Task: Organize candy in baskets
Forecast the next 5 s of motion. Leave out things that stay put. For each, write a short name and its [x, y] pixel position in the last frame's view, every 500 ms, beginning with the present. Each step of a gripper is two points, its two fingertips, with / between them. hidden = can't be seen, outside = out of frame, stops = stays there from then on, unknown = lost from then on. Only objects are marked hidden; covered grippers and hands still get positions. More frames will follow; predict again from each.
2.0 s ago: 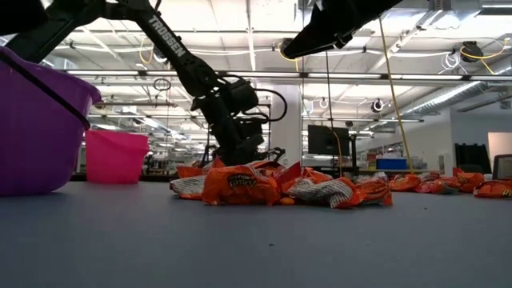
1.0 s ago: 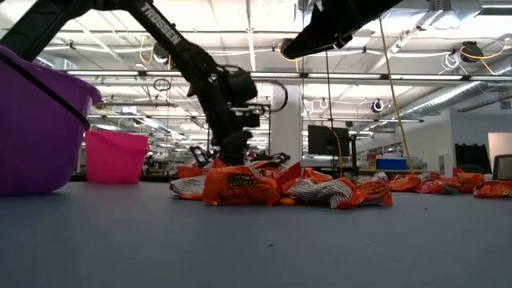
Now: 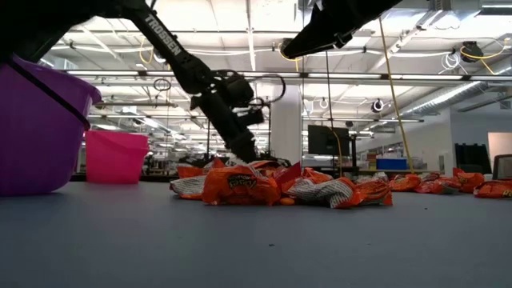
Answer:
small orange candy packet: hidden hidden hidden hidden hidden [154, 77] [139, 104] [127, 126] hidden hidden hidden
robot's left gripper: [257, 168]/[259, 170] [255, 181]/[257, 183] [252, 166]/[252, 167] [229, 111]/[230, 111] [183, 75]/[184, 74] [145, 73]/[146, 73] [122, 109]/[123, 110] [115, 123]/[117, 125] [127, 118]/[133, 120] [174, 102]/[181, 100] [210, 124]/[216, 123]

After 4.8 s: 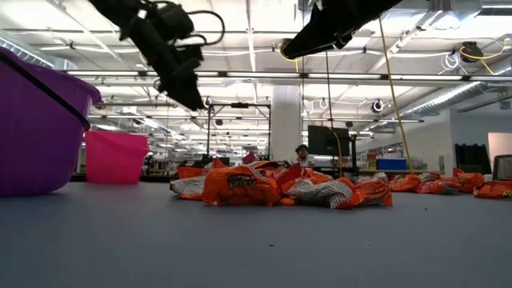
small orange candy packet: hidden hidden hidden hidden hidden hidden [226, 95] [200, 100] [155, 108] hidden hidden
robot's left gripper: [198, 110]/[204, 108] [223, 140]/[229, 140] [240, 161]/[243, 165] [238, 177]/[240, 181] [239, 182]/[240, 184] [241, 175]/[241, 176] [235, 117]/[236, 118] [184, 91]/[185, 91] [142, 105]/[143, 106] [125, 120]/[126, 121] [147, 104]/[151, 102]

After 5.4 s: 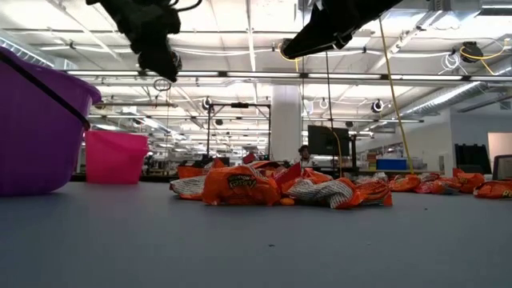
orange candy packet: [202, 172] [202, 172] [202, 172] [202, 172] [202, 173] [201, 170] [194, 142] [176, 82] [140, 90] [117, 106] hidden
robot's left gripper: [176, 80]/[177, 73] [202, 78]/[200, 71] [212, 113]/[211, 108] [210, 164]/[212, 167] [210, 171]/[210, 175] [212, 177]/[212, 177] [211, 132]/[211, 132] [185, 76]/[186, 76] [149, 88]/[150, 88] [124, 106]/[125, 107] [125, 106]/[130, 110]
robot's right gripper: [285, 53]/[289, 56] [282, 48]/[286, 51] [279, 42]/[283, 44] stops

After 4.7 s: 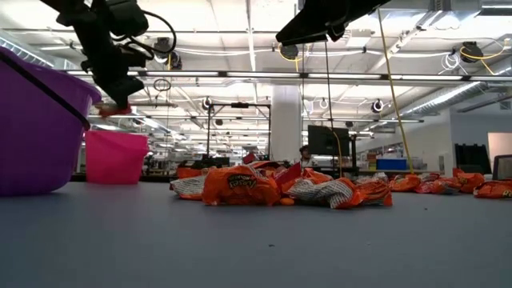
orange candy packet: [198, 177] [198, 177] [198, 177] [198, 177] [198, 177] [198, 177] [195, 179] [193, 179] [193, 152] [182, 103] [146, 90]
robot's left gripper: [124, 106]/[126, 108] [138, 108]/[143, 110] [178, 86]/[179, 81] [195, 90]/[191, 83] [213, 132]/[208, 126] [217, 169]/[215, 169] [209, 177]/[206, 178] [204, 180]/[202, 181] [208, 156]/[208, 156] [189, 96]/[189, 96] [149, 85]/[150, 87]

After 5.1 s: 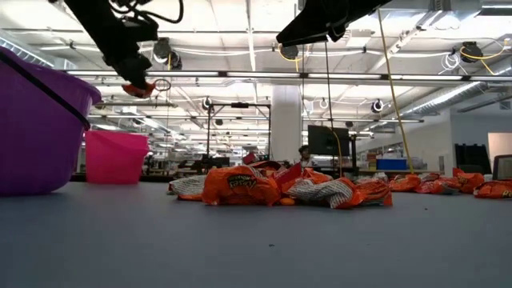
orange candy packet: [138, 90] [121, 102] hidden hidden hidden hidden hidden hidden hidden hidden hidden
orange and white candy packet: [196, 187] [196, 187] [196, 187] [196, 187] [196, 187] [196, 187] [194, 189] [193, 190] [193, 190] [194, 189] [198, 163]
robot's left gripper: [144, 88]/[145, 89] [127, 100]/[129, 101] [133, 98]/[141, 103] [185, 75]/[186, 67] [202, 86]/[196, 74] [211, 133]/[203, 127] [209, 182]/[201, 179] [209, 163]/[198, 156] [205, 192]/[193, 191] [201, 195]/[193, 195] [203, 173]/[198, 172]

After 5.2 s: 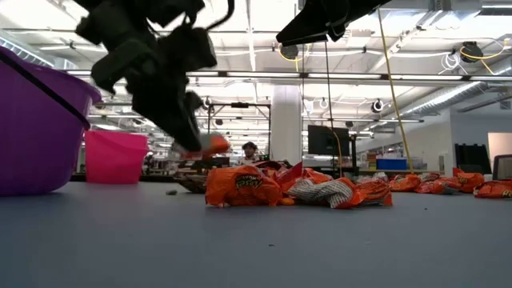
orange and white candy packet: [201, 146] [181, 111] [162, 77] [139, 86] [117, 106] hidden hidden hidden hidden hidden hidden
robot's left gripper: [203, 147]/[199, 146] [194, 82]/[194, 81] [159, 77]/[161, 78] [129, 100]/[132, 102] [115, 105]/[119, 108] [131, 101]/[139, 105] [180, 72]/[183, 65] [203, 84]/[202, 76] [229, 109]/[225, 101] [244, 144]/[238, 138] [250, 164]/[247, 163]

